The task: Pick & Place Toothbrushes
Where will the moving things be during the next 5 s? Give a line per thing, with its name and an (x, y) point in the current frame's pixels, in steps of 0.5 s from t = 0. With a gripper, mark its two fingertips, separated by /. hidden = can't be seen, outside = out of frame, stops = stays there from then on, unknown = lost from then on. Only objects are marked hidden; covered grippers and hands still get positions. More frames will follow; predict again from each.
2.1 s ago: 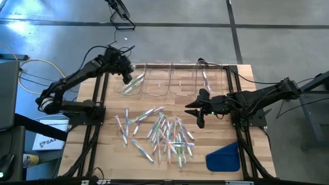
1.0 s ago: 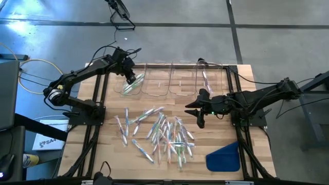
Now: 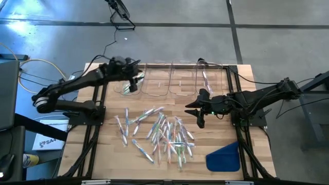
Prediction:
robot's left gripper: (142, 71)/(144, 77) (142, 88)/(141, 94) (142, 102)/(141, 109) (142, 109)/(140, 116) (146, 115)/(143, 121) (152, 120)/(149, 126) stops
robot's right gripper: (185, 111)/(186, 107) (185, 111)/(186, 107) (185, 111)/(186, 107) (185, 111)/(186, 107) (181, 114)/(182, 111) (177, 116)/(178, 112) (178, 115)/(178, 111) (179, 113)/(180, 110) (184, 115)/(185, 112) (184, 119)/(185, 116) (181, 118)/(183, 116)

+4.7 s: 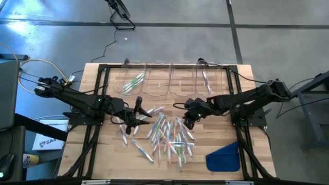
robot's right gripper: (183, 118)/(185, 115) (179, 119)/(181, 116) (177, 122)/(178, 119) (176, 124)/(178, 121) (177, 119)/(178, 116) (176, 120)/(177, 118) (175, 118)/(177, 115) (176, 117)/(178, 115) (176, 117)/(178, 114) (176, 117)/(178, 115) (176, 121)/(178, 118)

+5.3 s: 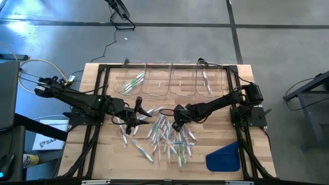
purple wrapped toothbrush: (187, 129) (187, 129) (188, 126) (188, 122) (189, 118) (194, 107) (199, 98) (199, 89) (201, 79) (203, 78) (205, 79)
robot's right gripper: (176, 121)/(178, 118) (176, 120)/(177, 118) (176, 119)/(177, 118) (175, 119)/(176, 118) (174, 110)/(174, 109) (182, 95)/(183, 94) (188, 89)/(189, 88) (191, 72)/(192, 71) (196, 62)/(197, 61) (197, 62)/(198, 61) (201, 70)/(203, 70)

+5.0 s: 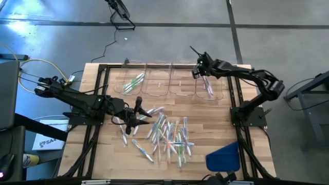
purple wrapped toothbrush: (205, 79) (206, 84) (207, 87) stops
robot's left gripper: (152, 117)/(150, 123) (152, 117)/(150, 123) (152, 117)/(150, 123) (152, 117)/(150, 123) (152, 117)/(150, 123) (152, 117)/(150, 123) (147, 107)/(146, 114) (136, 104)/(136, 110) (132, 105)/(132, 111) stops
robot's right gripper: (202, 71)/(203, 70) (202, 74)/(203, 74) (199, 75)/(205, 73) (196, 72)/(200, 70) (195, 73)/(197, 71) (194, 77)/(194, 77) (192, 84)/(192, 84) (196, 87)/(196, 87) (195, 100)/(195, 100) (189, 108)/(189, 108) (188, 119)/(188, 119)

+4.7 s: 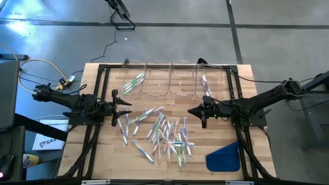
robot's right gripper: (188, 112)/(188, 112) (188, 121)/(188, 120) (187, 117)/(187, 117) (190, 113)/(190, 113) (191, 116)/(191, 116) (187, 122)/(189, 121) (184, 120)/(189, 119) (183, 121)/(186, 120) (184, 120)/(184, 120) stops

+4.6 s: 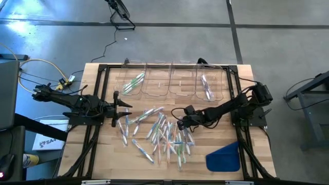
blue wrapped toothbrush: (187, 132) (187, 128) (187, 125) (188, 119) (188, 107) (186, 93) (187, 80) (186, 76) (185, 76) (186, 81) (186, 83)
robot's right gripper: (182, 121)/(182, 121) (181, 119)/(181, 119) (181, 116)/(181, 116) (182, 109)/(182, 109) (184, 97)/(184, 97) (184, 81)/(184, 81) (187, 68)/(187, 68) (185, 62)/(185, 62) (183, 65)/(183, 65) (184, 73)/(184, 73) (185, 73)/(185, 73)

